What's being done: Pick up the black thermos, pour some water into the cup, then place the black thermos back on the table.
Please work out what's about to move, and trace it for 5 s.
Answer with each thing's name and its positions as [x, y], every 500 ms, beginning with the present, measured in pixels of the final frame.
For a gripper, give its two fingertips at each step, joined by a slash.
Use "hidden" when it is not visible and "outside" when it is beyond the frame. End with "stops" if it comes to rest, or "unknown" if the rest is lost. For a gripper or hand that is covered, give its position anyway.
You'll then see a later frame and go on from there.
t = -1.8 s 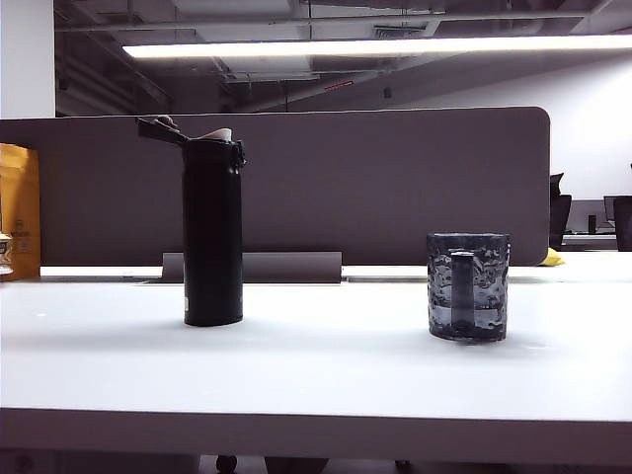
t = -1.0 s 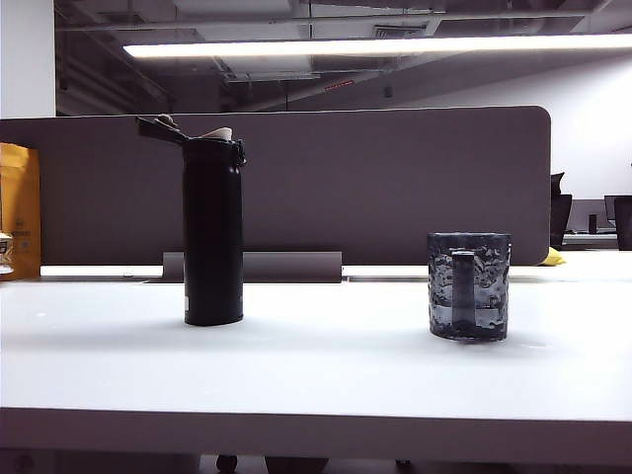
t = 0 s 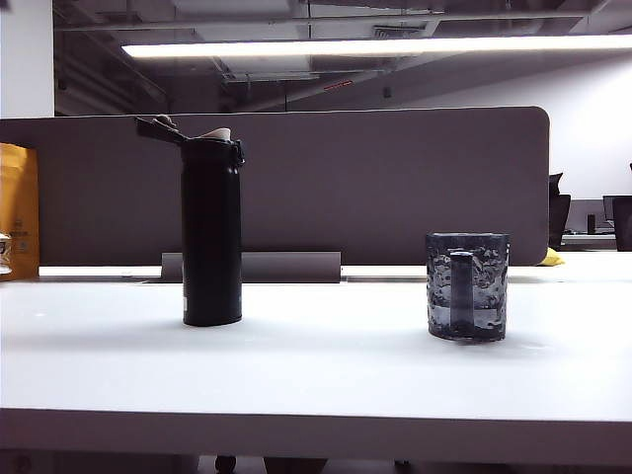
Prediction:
black thermos: [211, 228] [211, 228] [211, 228] [211, 228] [211, 228] [211, 228] [211, 228] [218, 228] [233, 198] [299, 169] [360, 178]
robot's left gripper: outside [39, 103]/[99, 65] [121, 180]/[181, 166] [143, 224]/[202, 216] [164, 231]/[220, 224] [179, 229]/[233, 221] [183, 237]/[238, 230] [201, 252]/[255, 246] [216, 241]/[254, 236] [319, 150]/[341, 180] [346, 171]/[343, 215]
robot's right gripper: outside outside outside/[404, 35] outside/[401, 45] [333, 9]/[398, 56] [332, 17]/[397, 63] [332, 18]/[397, 62] [331, 29]/[396, 72] [380, 44]/[401, 58] [498, 110]/[502, 112] [545, 128]/[549, 129]

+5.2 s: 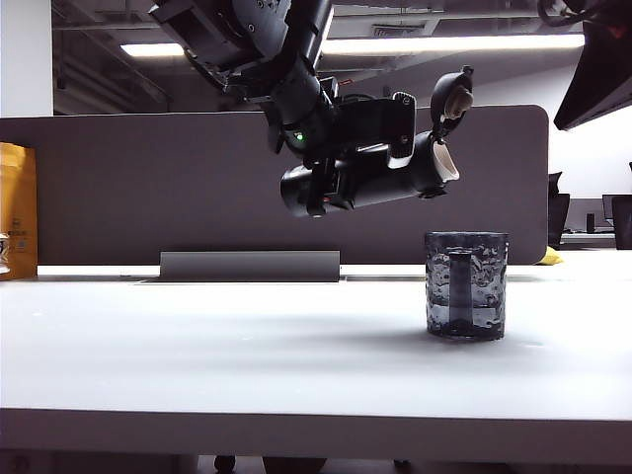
black thermos: [371, 174] [378, 170] [382, 165] [383, 162] [384, 161] [389, 159] [388, 164] [359, 172] [246, 180] [202, 209] [206, 227]
robot's left gripper: [357, 162]/[353, 206] [371, 147]/[353, 191] [379, 139]/[357, 183] [381, 130]/[359, 175] [385, 129]/[362, 174] [388, 126]/[366, 171] [378, 148]/[368, 193] [338, 174]/[366, 201] [202, 125]/[241, 119] [191, 229]/[231, 225] [185, 250]/[239, 247]
robot's right gripper: [543, 128]/[547, 128] [549, 141]/[553, 141] [546, 139]/[549, 140] [541, 138]/[545, 139] [553, 168]/[557, 168] [553, 168]/[557, 168] [552, 167]/[556, 167] [497, 91]/[501, 92] [383, 64]/[386, 66] [260, 115]/[264, 117] [268, 141]/[271, 143]

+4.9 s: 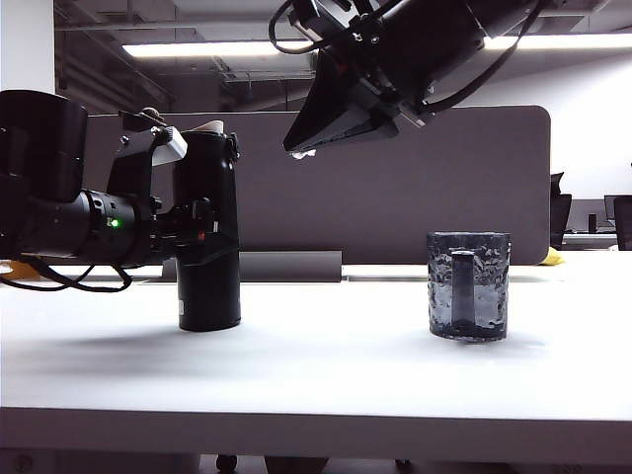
robot's left gripper: [192, 249]/[232, 247] [188, 238]/[240, 232] [127, 137]/[128, 137] [39, 105]/[42, 103] outside outside outside outside outside outside outside
robot's right gripper: [267, 140]/[271, 142] [292, 135]/[295, 137] [411, 16]/[415, 19] [491, 31]/[494, 35] [528, 115]/[531, 117] [546, 179]/[549, 182] [581, 205]/[584, 207] [588, 189]/[591, 192] outside outside outside

